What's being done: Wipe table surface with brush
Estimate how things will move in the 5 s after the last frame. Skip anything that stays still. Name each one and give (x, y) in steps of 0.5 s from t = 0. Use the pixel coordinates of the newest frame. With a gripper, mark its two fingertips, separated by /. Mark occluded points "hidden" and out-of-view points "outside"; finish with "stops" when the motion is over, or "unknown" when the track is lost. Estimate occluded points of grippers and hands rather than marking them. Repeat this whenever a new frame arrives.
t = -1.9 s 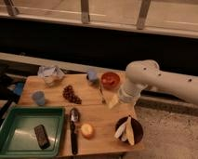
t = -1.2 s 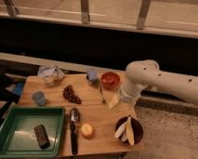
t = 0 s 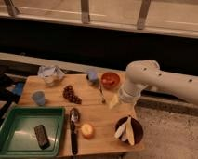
robot's right gripper: (112, 108)/(131, 107) (105, 102)/(125, 99) (90, 103)/(109, 98) (87, 106)/(106, 99) (79, 112)/(97, 106) (69, 118)/(88, 112) (66, 119)/(85, 113) (65, 122)/(83, 116) (64, 124)/(82, 117) (63, 125)/(81, 118) (66, 124)/(84, 118)

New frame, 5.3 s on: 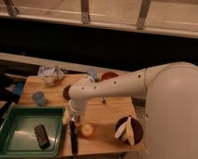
black-handled brush with metal head: (74, 131) (74, 131) (74, 131) (74, 130) (76, 130) (77, 130) (78, 125) (81, 119) (96, 115) (105, 116) (105, 118)
robot's right gripper: (66, 122)/(84, 115) (65, 124)/(83, 117) (69, 123)/(86, 117) (68, 123)/(86, 117) (67, 125)/(84, 119) (73, 124)/(80, 122) (77, 118)/(78, 118) (79, 111)/(81, 111) (95, 108)/(97, 108) (105, 111)/(106, 111) (105, 111)/(106, 110)

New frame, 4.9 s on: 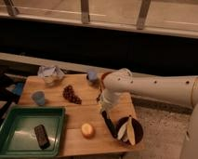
black-handled brush with metal head: (106, 117) (101, 121) (103, 120) (105, 119) (104, 121) (102, 124) (105, 123) (105, 117) (105, 125) (107, 127) (108, 119)
dark purple bowl: (130, 131) (130, 131) (130, 130) (130, 130) (131, 130) (131, 130) (131, 130) (131, 128) stops
peeled banana: (127, 131) (127, 131) (128, 131) (128, 130) (128, 130) (128, 130) (128, 130) (129, 127) stops
robot's right gripper: (105, 111)/(106, 110) (100, 114)/(101, 114) (100, 120)/(101, 120) (103, 117)/(105, 117) (99, 113)/(100, 112) (96, 118)/(97, 118) (105, 118)/(107, 118) (103, 110)/(104, 109) (103, 121)/(105, 121) (105, 123)/(107, 123) (108, 111)/(109, 111)

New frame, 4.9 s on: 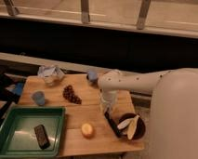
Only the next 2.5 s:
black-handled brush with metal head: (109, 118) (104, 125) (99, 132) (99, 136) (108, 124) (106, 118)
robot's right gripper: (108, 113)/(109, 113) (105, 110)/(106, 110) (96, 122)/(98, 122) (97, 129)/(98, 128) (105, 119)/(107, 119) (103, 113)/(105, 112)

